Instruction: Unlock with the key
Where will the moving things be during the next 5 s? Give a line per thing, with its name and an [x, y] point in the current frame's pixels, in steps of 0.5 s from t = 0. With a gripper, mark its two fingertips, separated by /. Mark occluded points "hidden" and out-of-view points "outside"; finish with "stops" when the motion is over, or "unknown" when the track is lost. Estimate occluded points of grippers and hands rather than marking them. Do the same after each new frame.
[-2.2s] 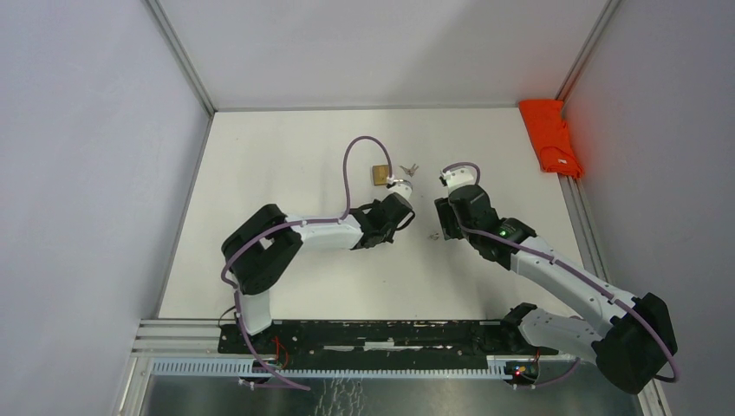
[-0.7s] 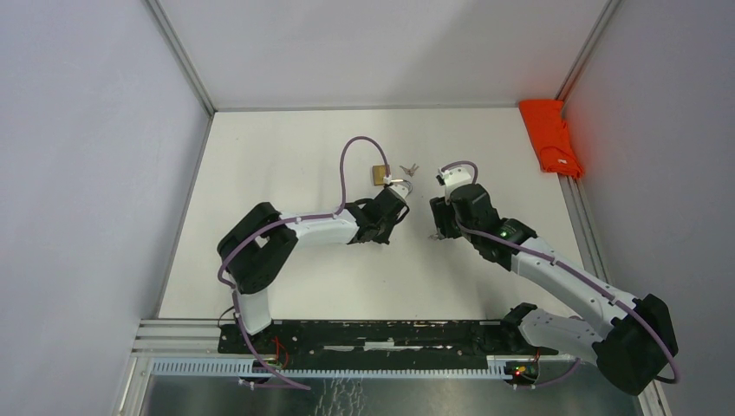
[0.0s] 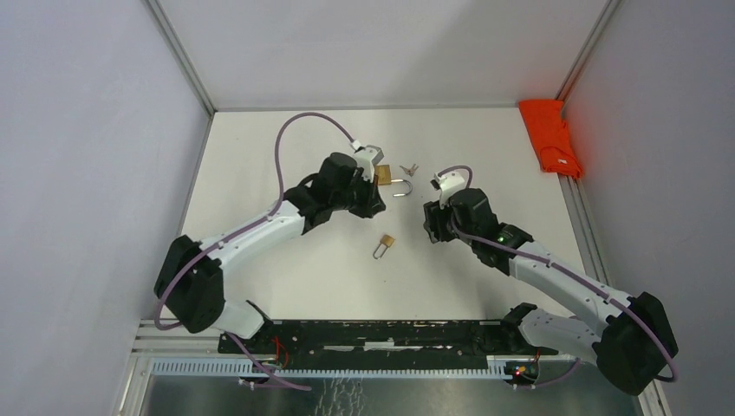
small brass padlock: [384, 246] [384, 246] [384, 246] [383, 245] [382, 245] [382, 245] [383, 243] [387, 232] [385, 238] [393, 237] hidden
robot's left gripper: [385, 208]/[385, 208] [349, 187]/[349, 187] [321, 171]/[321, 171] [321, 176]/[321, 176] [322, 180]/[322, 180] [323, 182]/[323, 182] [325, 186]/[325, 186] [352, 199]/[355, 199] [384, 229]/[388, 232] [382, 243]/[384, 246] [381, 242]/[384, 251]
robot's right gripper: [425, 224]/[442, 216] [404, 240]/[418, 228] [385, 244]/[397, 232] [387, 247]/[398, 235] [385, 246]/[397, 234] [384, 245]/[394, 235] [392, 239]/[393, 238] [390, 224]/[392, 222] [386, 235]/[388, 234] [392, 239]/[394, 237] [391, 242]/[393, 241]

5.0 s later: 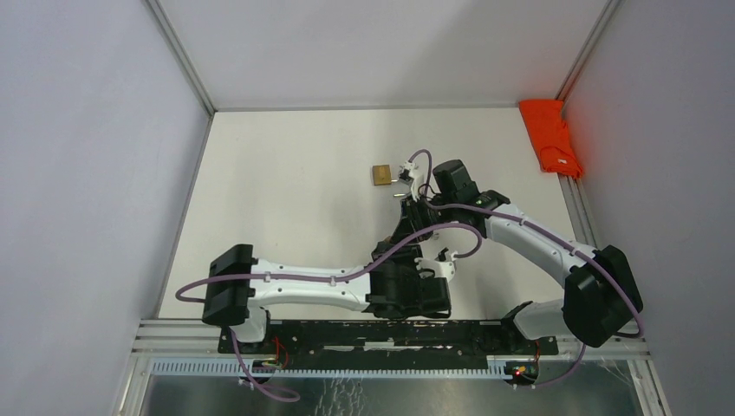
small brass padlock: hidden hidden hidden hidden hidden hidden hidden [374, 206] [379, 223] stops
robot's left gripper: [381, 243]/[384, 251] [383, 248]/[385, 257] [385, 248]/[385, 257] [383, 255]/[383, 255] [382, 248]/[382, 248] [389, 220]/[389, 220] [375, 217]/[375, 217] [377, 216]/[377, 216] [382, 232]/[382, 232] stops
robot's right gripper: [391, 243]/[393, 241] [395, 251]/[397, 249] [393, 257]/[395, 255] [393, 257]/[395, 254] [391, 245]/[396, 239] [400, 197]/[417, 187] [414, 199]/[429, 191] [402, 217]/[406, 201] [398, 219]/[396, 203] [385, 227]/[382, 215] [379, 223]/[379, 222]

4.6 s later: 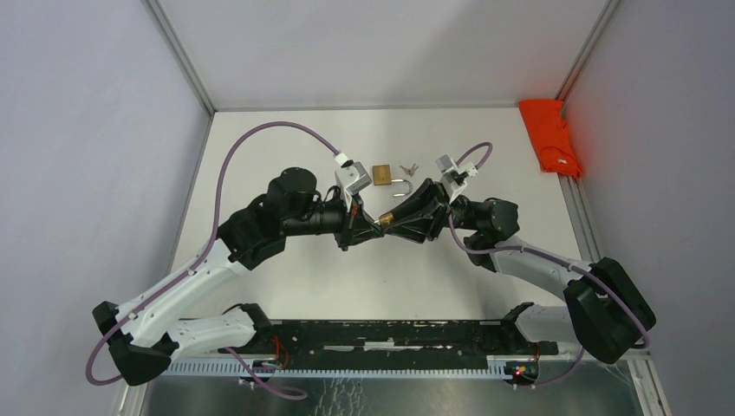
small brass padlock: [380, 222] [378, 219] [371, 216] [369, 232] [364, 235] [362, 238] stops
robot's left gripper: [384, 232]/[384, 232] [377, 224]/[381, 230] [306, 182]/[319, 185] [307, 186]/[315, 187] [318, 191]/[326, 192] [317, 190]/[326, 192] [318, 189]/[328, 191] [346, 195]/[352, 197] stops
robot's right gripper: [383, 228]/[380, 217] [378, 222]/[378, 221] [378, 210]/[378, 209] [373, 238]/[374, 238] [365, 234]/[366, 234] [364, 238]/[377, 241] [389, 223]/[400, 222] [429, 233]/[436, 231] [432, 237]/[439, 234] [427, 231]/[435, 228] [421, 225]/[429, 223]

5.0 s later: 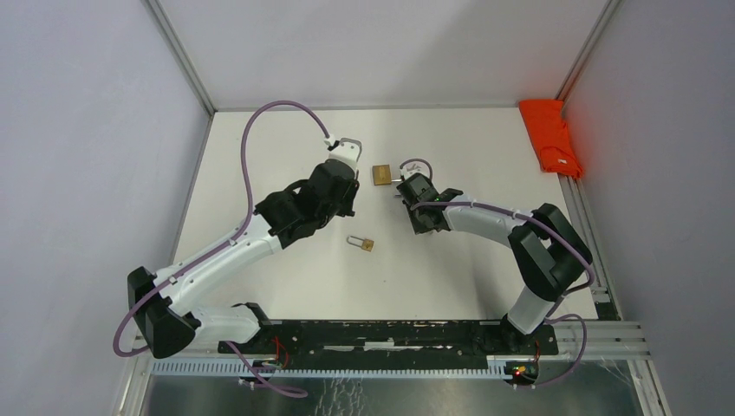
small silver keys: hidden hidden hidden hidden hidden hidden hidden [407, 247] [398, 252] [387, 258] [382, 259]
robot's left gripper: [347, 193]/[352, 194] [347, 193]/[352, 194] [347, 193]/[352, 194] [351, 193]/[355, 194] [364, 199]/[368, 199] [383, 194]/[388, 197] [394, 204]/[397, 208] [390, 227]/[389, 233] [388, 238]/[385, 246] [390, 247]/[386, 255] [383, 256]/[379, 263]
robot's right gripper: [421, 225]/[429, 223] [424, 228]/[429, 227] [427, 226]/[427, 226] [428, 224]/[428, 224] [424, 204]/[424, 204] [410, 200]/[410, 200] [406, 213]/[406, 213] [411, 244]/[411, 244] [408, 253]/[408, 253] [387, 257]/[387, 257] [387, 253]/[387, 253]

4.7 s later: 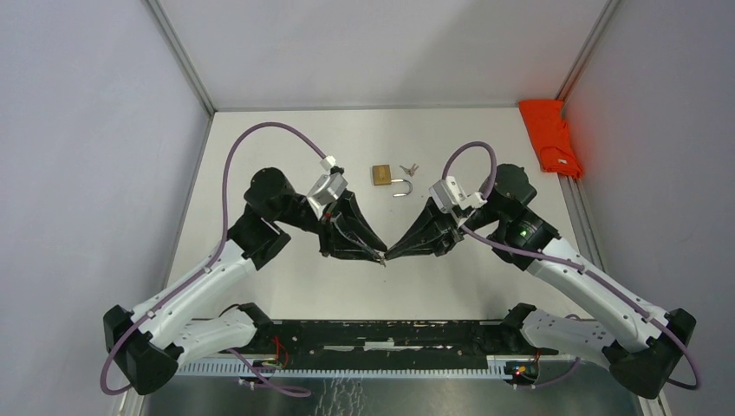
small silver keys: [384, 260] [381, 259] [379, 258] [380, 259] [380, 261] [377, 262] [374, 264] [374, 265] [377, 268] [376, 273] [371, 283]
robot's left gripper: [386, 250]/[383, 258] [383, 257]/[379, 264] [382, 258]/[378, 266] [382, 258]/[378, 266] [381, 259]/[375, 270] [380, 262]/[375, 272] [376, 268]/[372, 275] [375, 272]/[374, 274] [377, 267]/[377, 267] [377, 261]/[377, 261] [382, 255]/[382, 255]

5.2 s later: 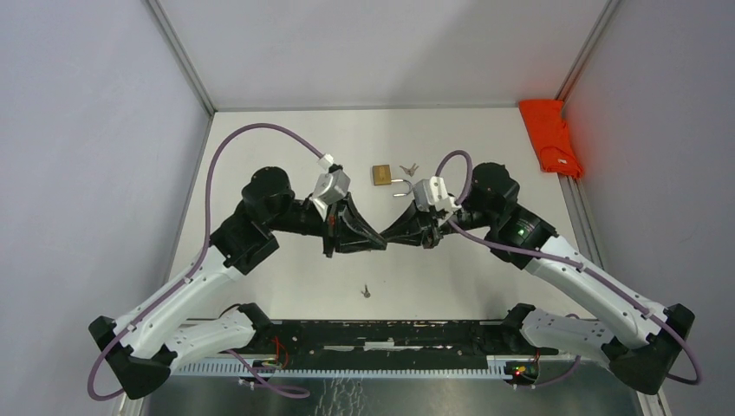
small silver keys: [366, 291] [367, 290] hidden hidden hidden hidden [377, 249] [388, 262] [392, 265] [388, 265] [386, 262]
robot's left gripper: [387, 242]/[387, 242] [326, 165]/[328, 166] [307, 169]/[310, 168] [298, 172]/[301, 172] [302, 174]/[305, 174] [316, 178]/[317, 178] [352, 190]/[353, 190] [387, 225]/[388, 229] [381, 247]/[380, 256] [385, 252]/[383, 259] [385, 254]/[384, 258]
robot's right gripper: [376, 240]/[376, 239] [381, 265]/[387, 254] [365, 287]/[371, 274] [366, 290]/[372, 277] [369, 283]/[369, 283] [372, 273]/[372, 273] [380, 252]/[380, 252] [394, 264]/[394, 264] [398, 267]/[398, 267] [394, 267]/[394, 267] [391, 262]/[391, 262]

